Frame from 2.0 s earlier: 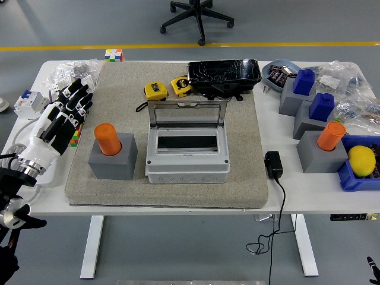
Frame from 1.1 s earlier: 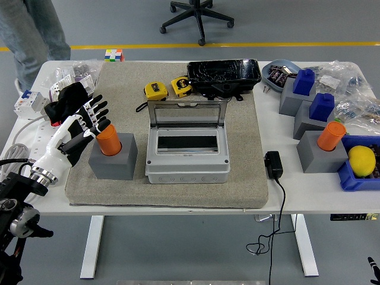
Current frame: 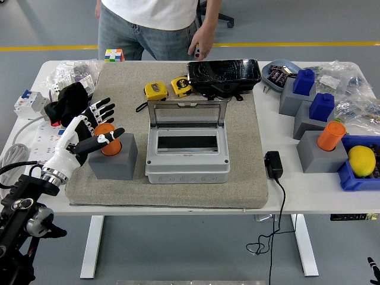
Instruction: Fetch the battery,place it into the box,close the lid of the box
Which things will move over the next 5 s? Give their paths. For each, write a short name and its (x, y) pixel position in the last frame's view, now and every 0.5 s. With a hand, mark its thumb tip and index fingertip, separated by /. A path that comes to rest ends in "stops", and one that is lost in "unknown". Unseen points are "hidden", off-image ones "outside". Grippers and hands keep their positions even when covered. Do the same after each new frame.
orange cylindrical battery: (108, 140) (108, 140) (109, 140) (110, 140) (109, 140) (110, 140) (110, 141) (108, 140) (106, 137) (113, 123) (153, 106)
left robot hand: (123, 130)/(109, 99) (126, 129)/(112, 99) (133, 135)/(118, 102) (136, 137)/(122, 106) (136, 136)/(124, 114) (138, 135)/(123, 127) (139, 136)/(123, 133) (139, 135)/(121, 133) (138, 130)/(119, 129) (146, 118)/(126, 114) (190, 122)/(168, 107)
right robot hand: (370, 281)/(369, 258) (370, 281)/(368, 257) (370, 280)/(368, 257) (371, 282)/(369, 258) (372, 281)/(370, 258) (372, 280)/(371, 257) (373, 280)/(372, 256) (374, 280)/(372, 256) (375, 280)/(373, 256) (375, 277)/(373, 254) (378, 275)/(375, 252)
human hand on the left: (100, 14)/(98, 18) (122, 30)/(121, 34) (128, 38)/(127, 43) (129, 39)/(129, 44) (129, 39)/(129, 44) (128, 40)/(128, 44) (127, 40)/(127, 45) (127, 40)/(127, 46) (127, 41)/(127, 46) (127, 40)/(127, 44) (129, 33)/(128, 38)
human hand on the right: (190, 53)/(198, 60) (212, 58)/(218, 62) (221, 57)/(227, 62) (224, 56)/(229, 62) (223, 56)/(228, 63) (223, 56)/(228, 63) (223, 56)/(228, 63) (223, 56)/(228, 63) (223, 56)/(228, 63) (218, 61)/(222, 70) (193, 85)/(193, 103)

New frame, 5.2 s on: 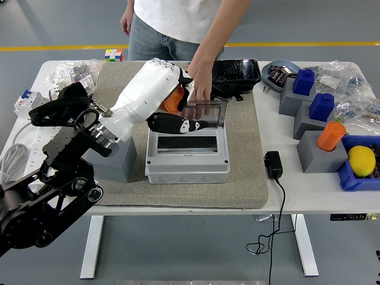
orange cylindrical battery: (169, 99) (214, 150) (205, 140) (191, 133) (188, 135) (191, 139) (187, 142) hidden hidden (173, 148) (173, 148)
left robot hand: (208, 124)/(185, 105) (247, 183)/(229, 162) (240, 167)/(216, 148) (228, 156)/(199, 139) (228, 157)/(196, 140) (234, 160)/(203, 145) (232, 161)/(211, 144) (239, 167)/(226, 149) (256, 155)/(252, 142) (255, 110)/(254, 90) (221, 104)/(210, 61)

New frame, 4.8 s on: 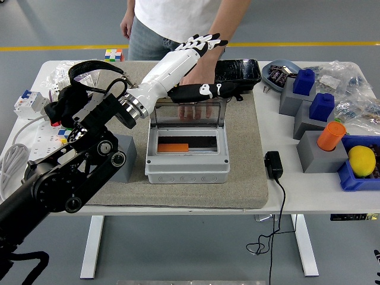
transparent box lid: (188, 112) (188, 112) (188, 114) (188, 119) (188, 116) (188, 116) (188, 116) (188, 119) (188, 130) (188, 140) (188, 140)
left robot hand: (237, 88)/(227, 42) (211, 115)/(199, 80) (210, 125)/(196, 100) (221, 136)/(205, 114) (239, 150)/(224, 128) (246, 140)/(236, 114) (214, 124)/(206, 91) (218, 140)/(210, 110) (223, 165)/(219, 133) (226, 187)/(223, 154) (249, 131)/(264, 90)
human hand on the left: (129, 34)/(128, 39) (128, 35)/(127, 40) (126, 36)/(125, 40) (125, 36)/(124, 41) (121, 33)/(120, 38) (117, 29)/(116, 33) (119, 27)/(118, 31) (121, 26)/(120, 30) (121, 27)/(120, 31) (110, 15)/(109, 19) outside
human hand on the right: (179, 96)/(181, 119) (179, 96)/(181, 119) (179, 96)/(181, 119) (179, 96)/(181, 119) (178, 95)/(181, 118) (177, 95)/(181, 118) (177, 96)/(181, 118) (177, 96)/(181, 118) (176, 96)/(181, 118) (176, 96)/(181, 119) (97, 58)/(104, 59)

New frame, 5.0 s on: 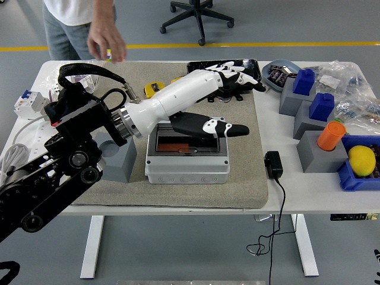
left robot hand: (249, 131)/(264, 90) (110, 2)/(122, 0) (1, 40)/(20, 16) (18, 46)/(11, 36) (37, 78)/(23, 67) (39, 80)/(25, 69) (33, 79)/(21, 67) (31, 76)/(19, 65) (30, 74)/(18, 63) (31, 75)/(18, 64) (27, 75)/(15, 64)
right robot hand: (377, 274)/(375, 251) (376, 273)/(374, 249) (377, 275)/(375, 252) (376, 278)/(374, 255) (376, 280)/(374, 256) (378, 281)/(376, 257) (379, 282)/(377, 258) (379, 280)/(377, 256) (377, 277)/(375, 254) stops

